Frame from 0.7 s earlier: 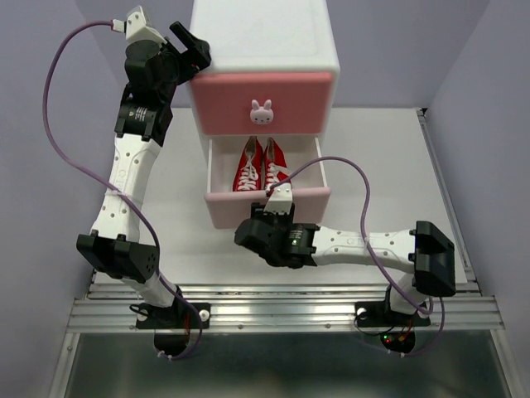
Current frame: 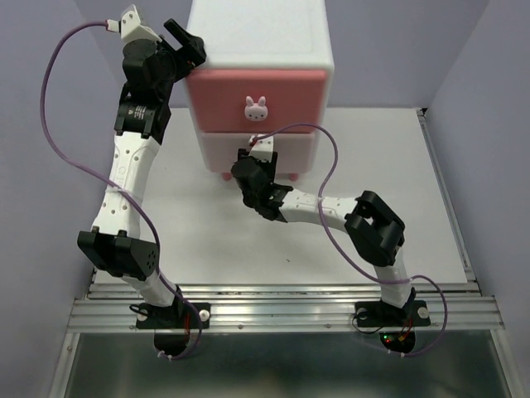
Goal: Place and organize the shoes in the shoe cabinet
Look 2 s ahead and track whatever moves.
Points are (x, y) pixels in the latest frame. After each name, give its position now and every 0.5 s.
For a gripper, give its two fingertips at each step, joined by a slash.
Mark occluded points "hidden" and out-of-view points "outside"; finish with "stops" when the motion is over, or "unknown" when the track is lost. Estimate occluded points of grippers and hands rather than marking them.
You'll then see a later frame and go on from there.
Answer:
robot's left gripper: (176, 57)/(202, 41) (178, 58)/(204, 42) (170, 61)/(198, 42) (104, 108)/(130, 81) (130, 205)/(150, 181)
robot's right gripper: (246, 157)/(264, 158) (243, 158)/(272, 160) (283, 180)/(312, 188) (317, 213)/(345, 227) (308, 205)/(337, 216)

